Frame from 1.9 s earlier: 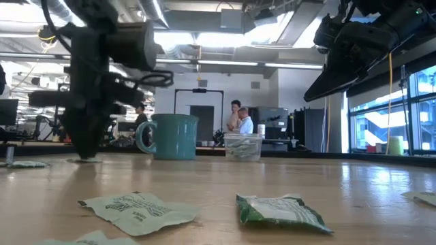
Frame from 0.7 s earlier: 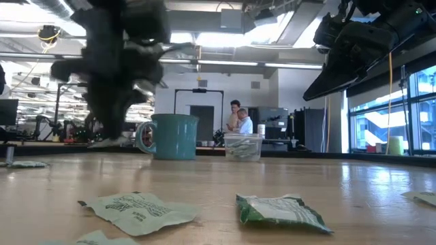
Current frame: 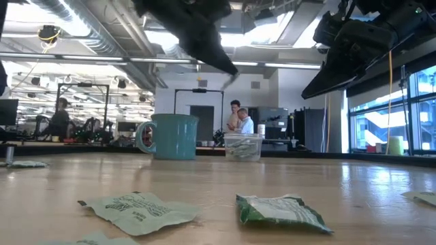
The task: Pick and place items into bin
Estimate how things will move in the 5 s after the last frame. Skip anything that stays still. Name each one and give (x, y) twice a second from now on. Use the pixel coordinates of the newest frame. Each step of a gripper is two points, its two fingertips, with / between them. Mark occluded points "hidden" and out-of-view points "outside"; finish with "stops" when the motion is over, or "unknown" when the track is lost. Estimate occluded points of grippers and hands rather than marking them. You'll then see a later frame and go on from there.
light green tea packet: (230, 80) (236, 128) (238, 136) (241, 142) stops
light green tea packet: (26, 165) (26, 165) (26, 165) (26, 165) (26, 165) (26, 165) (26, 165) (49, 145) (96, 113) (220, 62) (239, 115)
robot's left gripper: (236, 73)/(236, 73) (244, 123)/(244, 123) (244, 134)/(244, 134) (237, 98)/(236, 99) (129, 86)/(124, 83) (50, 135)/(42, 135) (40, 159)/(32, 160) (32, 166)/(30, 167) (123, 98)/(122, 98) (229, 50)/(229, 50) (243, 116)/(243, 116)

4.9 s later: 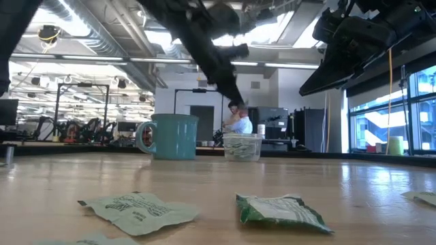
light green tea packet: (239, 112) (240, 128) (241, 139) stops
light green tea packet: hidden hidden hidden hidden hidden hidden hidden hidden (60, 115) (194, 76) (238, 109)
robot's left gripper: (242, 105)/(242, 105) (243, 137)/(243, 137) (245, 132)/(245, 133) (222, 86)/(220, 86) (119, 93)/(111, 88) (20, 135)/(10, 134) outside outside (93, 92)/(92, 92) (218, 50)/(218, 50) (247, 108)/(247, 108)
robot's right gripper: (301, 91)/(300, 94) (302, 93)/(301, 95) (304, 95)/(303, 98) (307, 99)/(306, 102) (315, 108)/(315, 110) (313, 105)/(313, 108) (313, 105)/(313, 108) (313, 106)/(312, 108) (309, 102)/(309, 104) stops

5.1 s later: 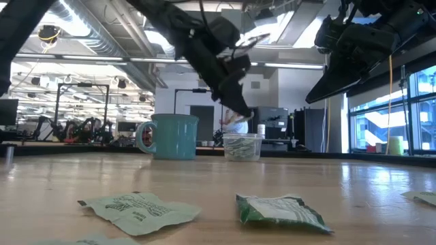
light green tea packet: (242, 119) (242, 136) (242, 140) stops
light green tea packet: hidden hidden hidden hidden hidden hidden hidden hidden hidden (225, 81) (231, 126)
robot's left gripper: (248, 116)/(248, 115) (245, 134)/(246, 134) (243, 108)/(243, 107) (145, 73)/(137, 68) (13, 105)/outside outside outside outside (59, 81)/(59, 81) (229, 78)/(229, 78) (234, 120)/(234, 120)

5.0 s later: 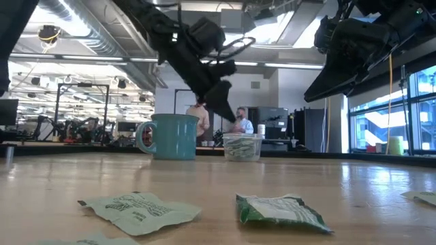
light green tea packet: (231, 126) (235, 131) (238, 137) stops
light green tea packet: (424, 197) (424, 197) (424, 197) (424, 197) (424, 197) (424, 197) (424, 197) (425, 197) (423, 197) (380, 181) (309, 154)
robot's left gripper: (234, 120)/(234, 120) (237, 124)/(237, 124) (237, 133)/(237, 133) (247, 110)/(249, 110) (221, 36)/(220, 34) (155, 26)/(154, 23) (139, 55)/(137, 52) (140, 53)/(138, 51) (140, 55)/(138, 52) (139, 57)/(138, 55) (138, 59)/(137, 57)
robot's right gripper: (305, 97)/(305, 100) (305, 97)/(305, 100) (305, 110)/(305, 112) (303, 108)/(303, 110) (290, 79)/(288, 84) (275, 85)/(272, 89) (374, 153)/(359, 155) outside outside (377, 131)/(377, 131) (263, 79)/(263, 79)

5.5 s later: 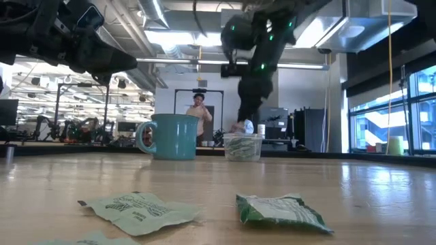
light green tea packet: (239, 127) (243, 135) (243, 140) stops
dark green and white packet: (281, 212) (281, 212) (281, 212) (281, 212) (281, 212) (281, 212) (266, 154) (251, 97) (236, 39) (239, 106) (243, 134)
robot's left gripper: (138, 64)/(137, 62) (138, 65)/(137, 63) (138, 65)/(137, 63) (138, 64)/(137, 63) (138, 65)/(137, 63) (138, 66)/(137, 64) (138, 67)/(136, 65) (137, 68)/(136, 66) (137, 69)/(136, 67) (136, 73)/(135, 71) (136, 73)/(135, 71)
robot's right gripper: (239, 123)/(239, 123) (243, 143)/(243, 143) (241, 122)/(243, 121) (244, 40)/(237, 50) (261, 86)/(246, 90) (266, 183)/(251, 178) (279, 218)/(266, 212) (262, 93)/(262, 93) (235, 39)/(235, 39) (237, 107)/(237, 107) (239, 140)/(239, 140)

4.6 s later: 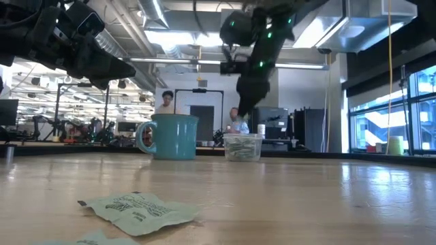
dark green and white packet: (240, 119) (244, 137) stops
light green tea packet: (139, 212) (139, 212) (139, 212) (139, 212) (139, 212) (139, 212) (142, 209) (125, 202) (170, 162) (232, 113) (244, 112)
robot's left gripper: (136, 73)/(135, 71) (136, 73)/(135, 71) (136, 73)/(135, 71) (129, 67)/(127, 65) (154, 60)/(145, 56) (149, 113)/(132, 109) (147, 192)/(125, 195) (130, 206)/(128, 206) (228, 44)/(228, 44) (243, 88)/(243, 88) (243, 125)/(243, 125)
robot's right gripper: (238, 117)/(238, 117) (239, 141)/(239, 140) (237, 108)/(238, 107) (270, 29)/(269, 35) (302, 41)/(298, 48) (303, 45)/(298, 52) (303, 46)/(298, 52) (303, 46)/(298, 52) (303, 47)/(299, 53) (303, 47)/(299, 53) (305, 52)/(300, 57)

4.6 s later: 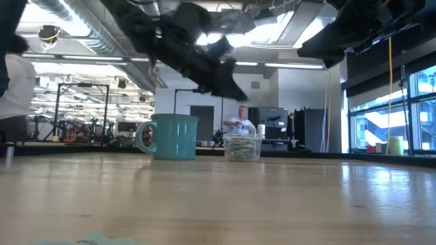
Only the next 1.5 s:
light green tea packet: (244, 103) (244, 115) (243, 127) (243, 137)
robot's left gripper: (245, 98)/(245, 98) (241, 129)/(241, 129) (237, 131)/(239, 132) (236, 58)/(237, 58)
robot's right gripper: (303, 47)/(299, 53) (305, 52)/(300, 57) (305, 52)/(300, 57) (306, 39)/(301, 45)

